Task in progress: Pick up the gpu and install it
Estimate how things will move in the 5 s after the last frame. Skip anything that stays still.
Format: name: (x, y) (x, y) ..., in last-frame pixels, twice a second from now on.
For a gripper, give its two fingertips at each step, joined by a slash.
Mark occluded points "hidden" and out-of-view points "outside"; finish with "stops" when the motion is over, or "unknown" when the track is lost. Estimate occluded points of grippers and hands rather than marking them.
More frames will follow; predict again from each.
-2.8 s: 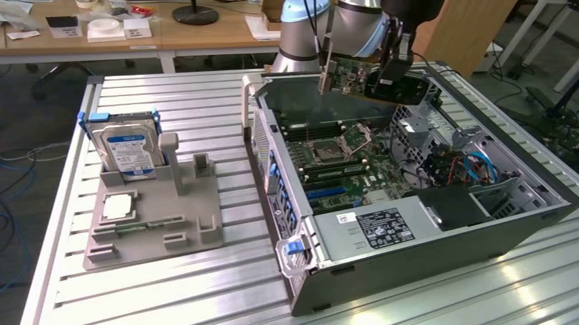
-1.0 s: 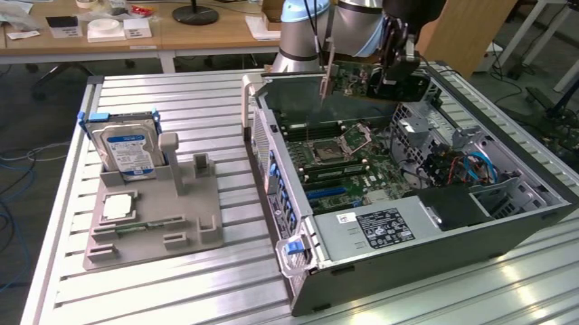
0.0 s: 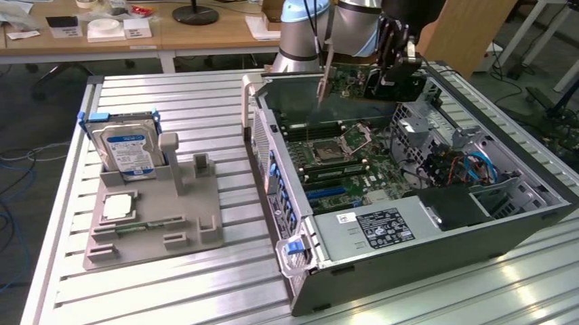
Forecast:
graphics card: (373, 82) (372, 83) (371, 84) (369, 85) (368, 86) (368, 87) (367, 88) (367, 88) (367, 88) (367, 91) (367, 96)
gripper: (377, 87)/(379, 94) (377, 87)/(379, 94) (375, 88)/(378, 95) (374, 88)/(377, 95) (372, 91)/(376, 98) (371, 92)/(375, 99) (371, 92)/(375, 99) (371, 92)/(375, 99) (371, 92)/(375, 99) (370, 93)/(375, 100) (370, 98)/(375, 106)

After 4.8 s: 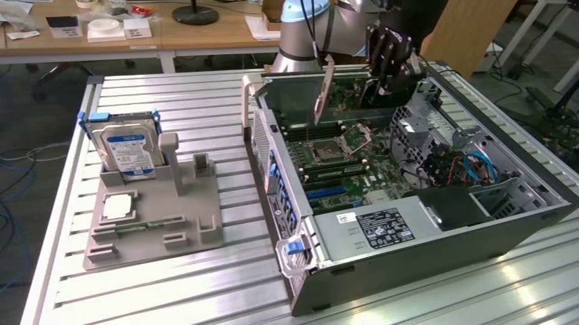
graphics card: (366, 93) (368, 101) (367, 107) (366, 111) (364, 114) (362, 118) (360, 121) (357, 123) (357, 126) (356, 128) (355, 130)
gripper: (370, 95)/(375, 103) (371, 103)/(375, 110) (371, 109)/(375, 117) (369, 114)/(374, 121) (367, 117)/(372, 124) (366, 119)/(371, 127) (365, 123)/(369, 130) (362, 124)/(366, 132) (361, 127)/(365, 134) (359, 129)/(364, 137) (359, 132)/(363, 139)

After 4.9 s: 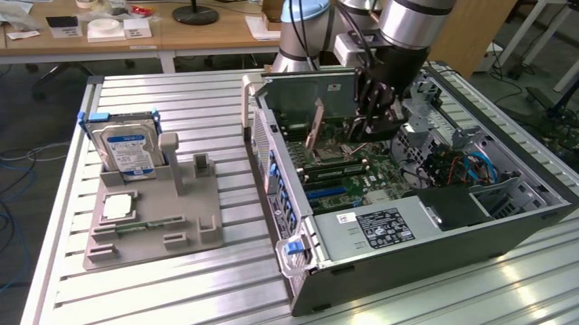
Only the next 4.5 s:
graphics card: (355, 130) (355, 132) (355, 135) (356, 137) (356, 140) (355, 143) (352, 145) (350, 147) (348, 149) (346, 152)
gripper: (359, 131)/(363, 139) (359, 133)/(363, 140) (360, 135)/(364, 143) (361, 139)/(365, 146) (362, 141)/(366, 149) (361, 143)/(366, 151) (359, 146)/(363, 154) (357, 146)/(361, 154) (356, 148)/(360, 156) (353, 151)/(357, 159)

